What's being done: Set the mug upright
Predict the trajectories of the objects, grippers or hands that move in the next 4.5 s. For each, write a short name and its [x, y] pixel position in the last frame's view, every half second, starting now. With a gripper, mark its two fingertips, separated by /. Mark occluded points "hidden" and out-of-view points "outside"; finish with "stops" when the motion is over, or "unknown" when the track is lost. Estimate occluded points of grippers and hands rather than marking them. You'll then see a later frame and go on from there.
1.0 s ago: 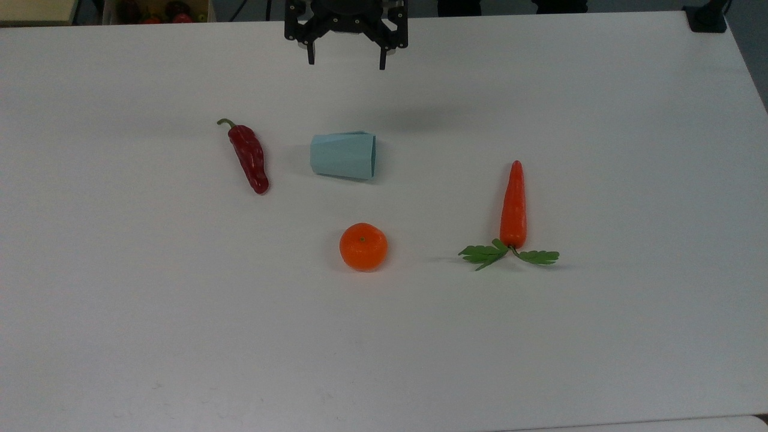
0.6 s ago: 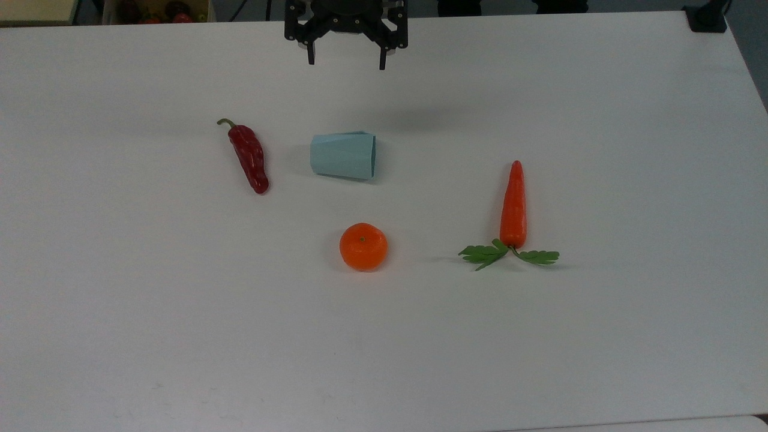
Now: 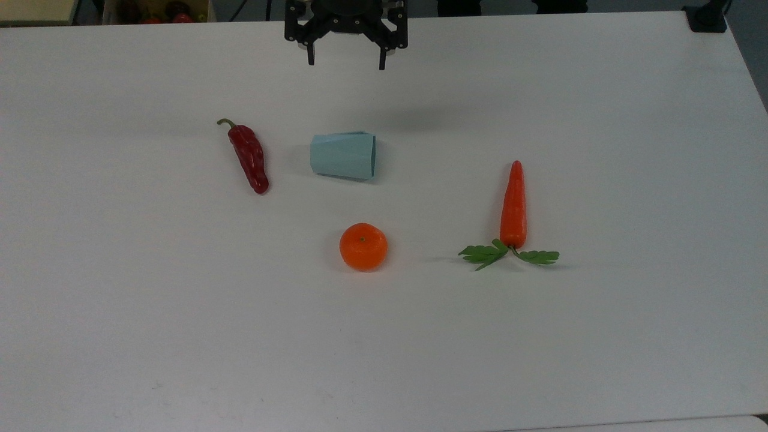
teal hexagonal mug: [344, 156] [344, 156] [344, 156] [341, 154] [338, 146] [345, 138] [401, 154] [409, 168] stops
gripper: [314, 60]/[378, 65] [329, 75]/[386, 85] [347, 119]/[389, 135] [337, 133]/[363, 147] [333, 130]/[337, 133] [328, 126]/[333, 129] [377, 147]/[383, 147] [383, 169]/[390, 168] [346, 158]/[396, 150] [277, 77]/[341, 76]

